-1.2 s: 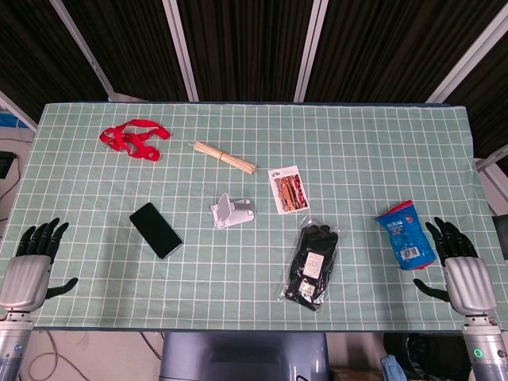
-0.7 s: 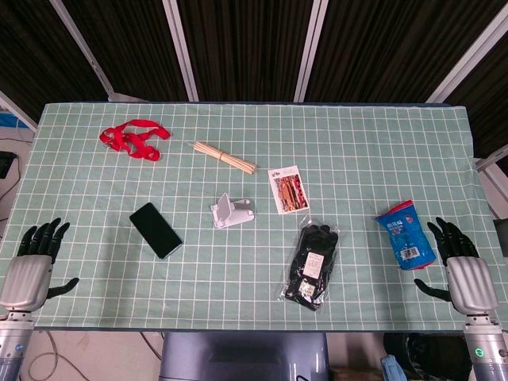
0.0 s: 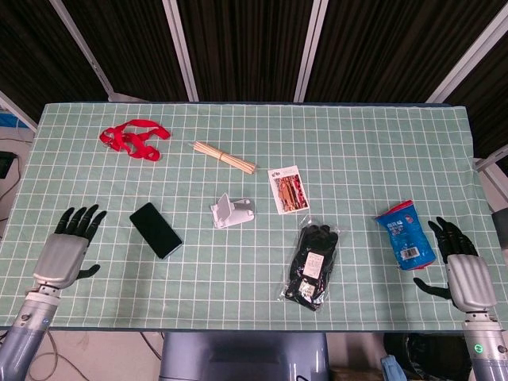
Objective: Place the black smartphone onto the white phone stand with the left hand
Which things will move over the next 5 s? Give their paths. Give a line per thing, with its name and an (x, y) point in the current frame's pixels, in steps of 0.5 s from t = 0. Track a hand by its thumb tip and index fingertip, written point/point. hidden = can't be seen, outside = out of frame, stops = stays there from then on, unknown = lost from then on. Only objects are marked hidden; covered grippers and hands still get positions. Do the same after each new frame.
black smartphone: (156, 230) (156, 230) (156, 230) (156, 231) (155, 232) (154, 234) (153, 234) (158, 227) (178, 213) (207, 205) (222, 203)
left robot hand: (99, 266)/(106, 211) (130, 248)/(155, 201) (138, 249)/(166, 209) (142, 251)/(169, 216) (145, 250)/(171, 217) (145, 250)/(170, 219) (144, 250)/(168, 219) (150, 243)/(172, 211) (175, 230)/(188, 196) (210, 222)/(211, 190) (226, 219)/(222, 190)

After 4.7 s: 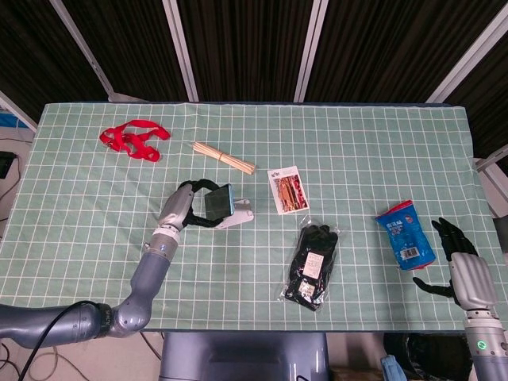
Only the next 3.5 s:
left robot hand: (221, 220)/(219, 189) (229, 219)/(225, 190) (227, 219)/(222, 191) (226, 220)/(221, 193) (225, 220)/(220, 193) (224, 220)/(219, 193) (220, 218)/(214, 188) (220, 221)/(210, 182)

